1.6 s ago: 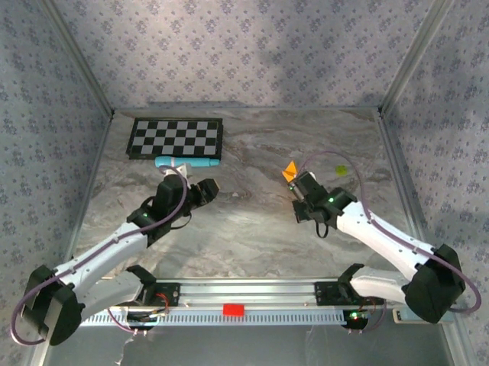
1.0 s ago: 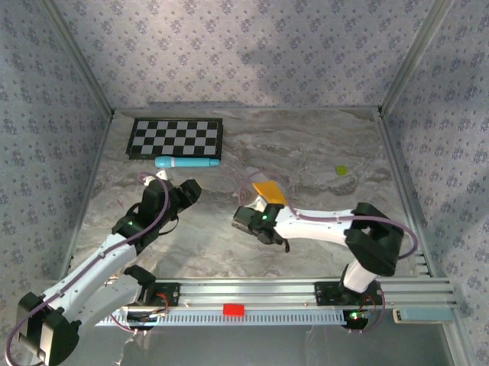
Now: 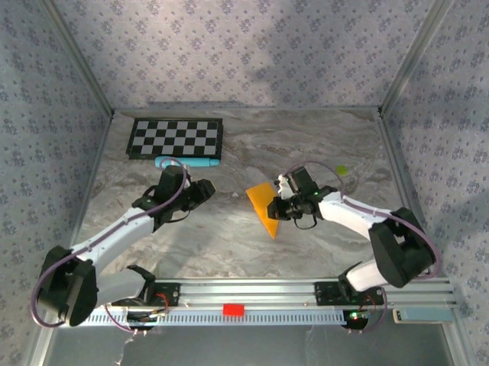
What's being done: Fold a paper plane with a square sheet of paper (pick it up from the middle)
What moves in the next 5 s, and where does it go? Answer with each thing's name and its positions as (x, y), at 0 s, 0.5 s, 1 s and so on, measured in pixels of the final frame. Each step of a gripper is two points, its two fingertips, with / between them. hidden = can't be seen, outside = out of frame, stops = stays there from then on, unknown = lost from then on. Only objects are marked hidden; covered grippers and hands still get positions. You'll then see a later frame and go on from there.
orange sheet of paper: (264, 206) (262, 208) (260, 211) (262, 213) (263, 215) (264, 217) (264, 218) (263, 218) (261, 219) (261, 217) (264, 215)
robot's left gripper: (205, 194)/(213, 189) (220, 197)/(225, 194) (243, 196)/(245, 195) (256, 205)/(256, 205) (256, 207)/(256, 207) (256, 209)/(256, 209) (256, 210)/(256, 210) (255, 209)/(255, 209) (254, 210)/(254, 210) (250, 206)/(255, 204) (256, 211)/(256, 210)
robot's right gripper: (268, 214)/(268, 214) (265, 223)/(265, 223) (257, 227)/(258, 227) (259, 227)/(259, 227) (274, 211)/(280, 216) (277, 216)/(283, 221) (274, 211)/(278, 216) (271, 210)/(274, 213) (268, 210)/(271, 212) (271, 210)/(271, 210) (274, 209)/(274, 210)

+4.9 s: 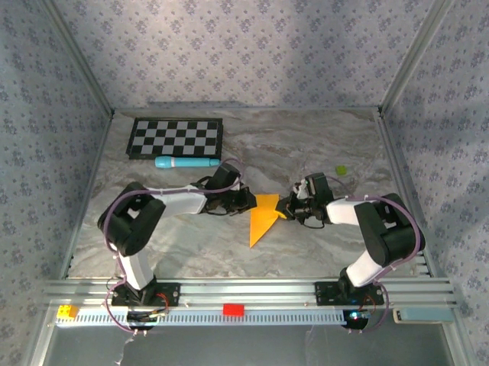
robot's left gripper: (255, 206)/(256, 206) (257, 212)/(257, 212) (257, 212)/(257, 212) (251, 210)/(259, 209) (260, 224)/(269, 228) (258, 228)/(266, 233) (256, 227)/(261, 230) stops

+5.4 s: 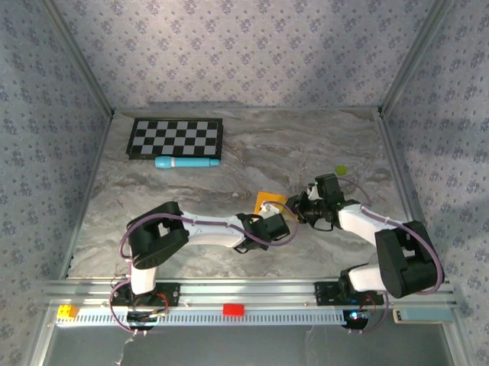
robot's left gripper: (259, 230)/(259, 230) (259, 229)/(259, 229) (266, 229)/(266, 229) (269, 229)/(269, 229) stops
robot's right gripper: (284, 208)/(287, 212) (287, 206)/(290, 209) (290, 208)/(294, 210) (280, 215)/(282, 217) (273, 214)/(275, 215) (269, 214)/(271, 215) (272, 213)/(273, 214) stops

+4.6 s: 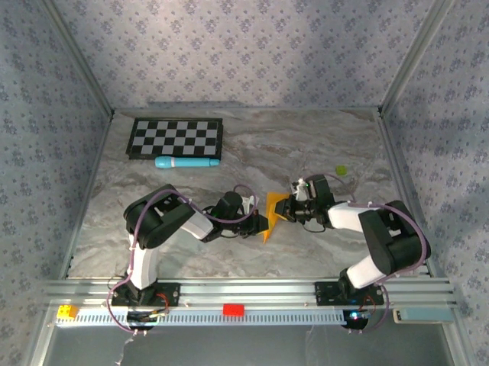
robot's left gripper: (272, 228)/(272, 228) (271, 228)/(271, 228) (271, 227)/(271, 227) (271, 227)/(271, 227) (270, 230)/(270, 230) (269, 233)/(269, 233) (267, 236)/(268, 236) (267, 238)/(268, 238) (266, 240)/(266, 240) (265, 242)/(265, 242) (261, 245)/(264, 244)

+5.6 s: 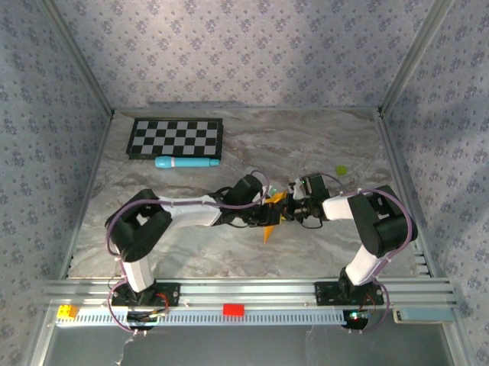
robot's left gripper: (280, 222)/(281, 222) (273, 233)/(273, 233) (268, 238)/(268, 238) (264, 244)/(264, 244) (263, 231)/(263, 231) (274, 220)/(274, 220) (269, 226)/(269, 226) (265, 230)/(265, 230) stops
robot's right gripper: (272, 212)/(273, 212) (272, 212)/(273, 212) (272, 212)/(273, 212) (272, 212)/(273, 212) (272, 212)/(273, 212) (272, 212)/(273, 212) (273, 212)/(274, 213) (278, 204)/(280, 205) (268, 214)/(269, 214) (276, 209)/(276, 210) (281, 203)/(282, 204)

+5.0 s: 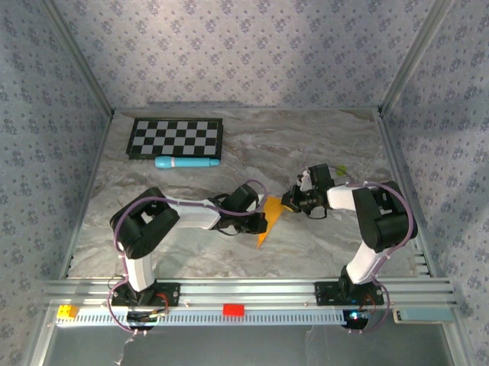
robot's left gripper: (265, 230)/(265, 230) (265, 230)/(265, 230) (265, 230)/(265, 230) (264, 230)/(264, 230) (269, 221)/(269, 221) (272, 226)/(273, 226) (268, 228)/(269, 228) (261, 236)/(262, 236) (250, 245)/(251, 245) (243, 231)/(244, 231) (250, 226)/(253, 226)
robot's right gripper: (281, 203)/(282, 204) (289, 196)/(290, 197) (281, 194)/(282, 195) (278, 208)/(278, 208) (278, 208)/(278, 208) (278, 208)/(278, 208) (277, 209)/(277, 209) (277, 209)/(277, 209) (277, 208)/(277, 209) (275, 208)/(276, 208) (278, 206)/(281, 207)

